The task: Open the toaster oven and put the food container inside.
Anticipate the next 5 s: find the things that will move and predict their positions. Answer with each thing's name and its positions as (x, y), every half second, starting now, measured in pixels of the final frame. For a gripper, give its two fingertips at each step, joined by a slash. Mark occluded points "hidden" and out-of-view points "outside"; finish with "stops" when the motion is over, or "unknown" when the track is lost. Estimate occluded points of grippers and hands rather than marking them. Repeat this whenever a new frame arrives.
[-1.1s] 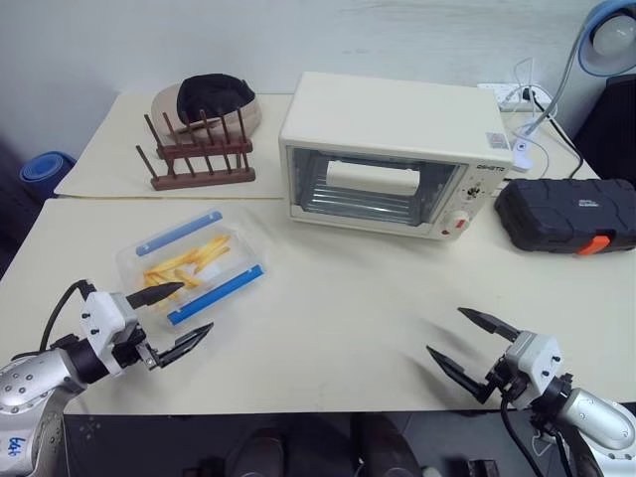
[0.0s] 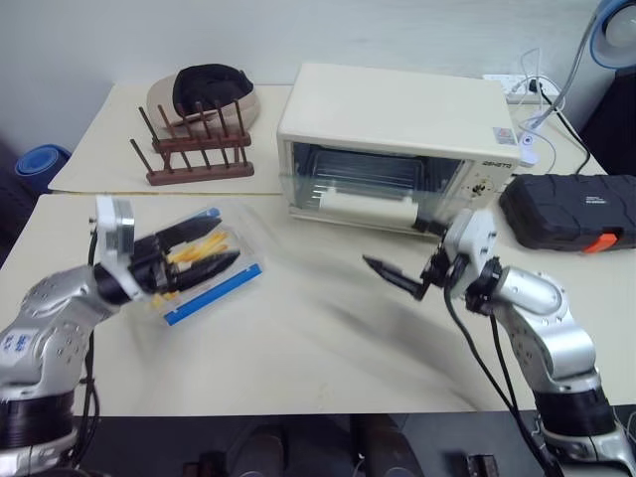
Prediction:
clear food container with blue clips holding fries: (193, 264) (193, 264) (193, 264) (193, 264) (193, 264) (190, 266) (200, 256) (267, 244) (360, 256) (366, 261) (377, 255)
glass toaster oven door with white handle: (363, 200) (363, 237) (362, 261) (359, 265) stops
left gripper: (222, 220)/(240, 252) (270, 225)/(278, 238) (312, 250)/(313, 255) (262, 254)/(275, 268) (44, 278)/(78, 283) (128, 271)/(129, 274) (166, 260)/(164, 264) (222, 224)/(219, 230) (304, 222)/(301, 229) (297, 210)/(296, 216) (310, 285)/(309, 289)
right gripper: (396, 218)/(362, 256) (435, 274)/(403, 316) (475, 301)/(441, 341) (449, 258)/(418, 307) (390, 253)/(374, 317) (389, 255)/(372, 318) (407, 260)/(384, 316) (437, 265)/(405, 316) (456, 276)/(419, 321) (446, 302)/(421, 333) (391, 332)/(390, 336)

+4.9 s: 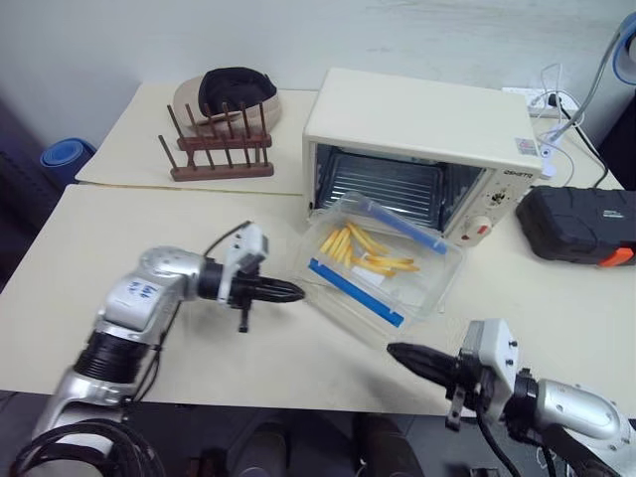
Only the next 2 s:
clear food container with blue clips holding fries: (378, 263) (374, 222) (370, 179) (367, 179) (364, 179)
left gripper: (304, 292)/(303, 296) (333, 256)/(332, 260) (359, 204)/(358, 209) (293, 220)/(298, 242) (228, 236)/(237, 276)
right gripper: (388, 346)/(387, 350) (405, 278)/(404, 282) (416, 208)/(415, 212) (414, 250)/(414, 254) (412, 293)/(412, 297)

